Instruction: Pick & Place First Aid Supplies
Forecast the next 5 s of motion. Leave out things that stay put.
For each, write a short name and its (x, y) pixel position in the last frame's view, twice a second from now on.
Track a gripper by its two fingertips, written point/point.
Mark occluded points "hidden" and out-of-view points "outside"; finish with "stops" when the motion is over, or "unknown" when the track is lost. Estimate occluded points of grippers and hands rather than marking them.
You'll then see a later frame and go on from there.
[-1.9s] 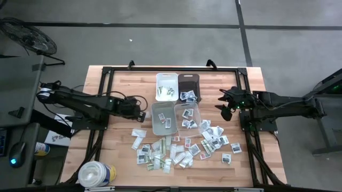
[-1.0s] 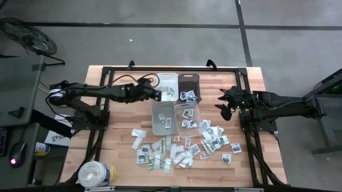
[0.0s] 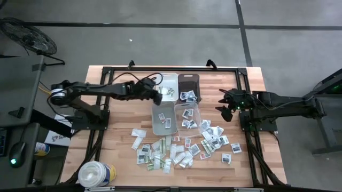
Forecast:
robot's left gripper: (158, 91)/(163, 94) (141, 110)/(143, 113) (132, 123)/(135, 125) (133, 129)/(136, 132) (134, 132)/(137, 135) (131, 136)/(134, 138) (132, 137)/(132, 137) (139, 131)/(139, 131) (157, 123)/(157, 123) (167, 110)/(167, 110) (163, 86)/(163, 86)

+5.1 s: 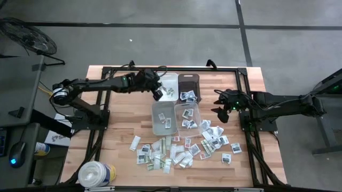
robot's left gripper: (162, 84)/(162, 84) (162, 85)/(162, 85) (165, 81)/(166, 83) (162, 83)/(163, 88) (150, 97)/(150, 102) (141, 123)/(138, 128) (138, 134)/(134, 141) (139, 144)/(135, 152) (136, 144)/(133, 152) (135, 146)/(132, 152) (134, 149)/(134, 149)

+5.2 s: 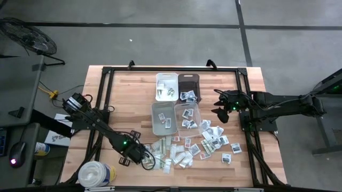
long white bandage packet: hidden hidden (151, 122) (160, 98) (164, 90) stops
robot's left gripper: (135, 150)/(135, 150) (139, 146)/(139, 146) (154, 127)/(154, 127) (162, 104)/(162, 104) (165, 91)/(165, 91) (164, 86)/(164, 87) (165, 86)/(165, 91) (157, 101)/(156, 106) (148, 129)/(146, 134) (151, 139)/(148, 144) (152, 144)/(149, 149)

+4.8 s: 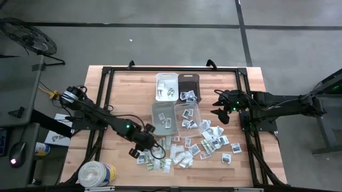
robot's left gripper: (152, 143)/(149, 147) (152, 143)/(149, 148) (151, 143)/(148, 148) (148, 145)/(147, 146) (148, 145)/(148, 145) (149, 144)/(149, 144) (158, 138)/(158, 138) (179, 119)/(179, 119) (188, 112)/(188, 112) (187, 112)/(187, 113) (182, 113)/(183, 118)

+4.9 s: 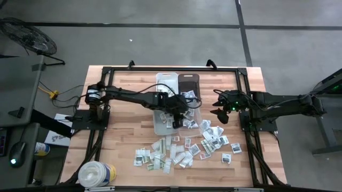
robot's left gripper: (185, 113)/(186, 117) (164, 127)/(163, 131) (146, 151)/(146, 155) (130, 159)/(135, 166) (132, 155)/(135, 160) (134, 155)/(138, 160) (135, 158)/(138, 162) (137, 156)/(140, 159) (137, 157)/(139, 160) (136, 157)/(138, 160) (135, 159)/(136, 160)

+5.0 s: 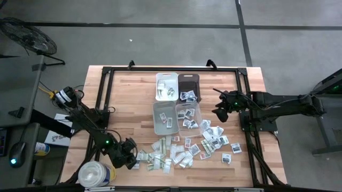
square wipe packet: (136, 163) (136, 164) (146, 148) (161, 124) (174, 108) (185, 112) (183, 117) stops
robot's left gripper: (135, 159)/(136, 160) (137, 159)/(137, 159) (145, 143)/(145, 143) (160, 122)/(160, 122) (172, 104)/(172, 104) (184, 107)/(184, 107) (184, 111)/(185, 111) (180, 112)/(182, 116) (155, 137)/(155, 142) (140, 150)/(139, 156) (138, 151)/(136, 161)

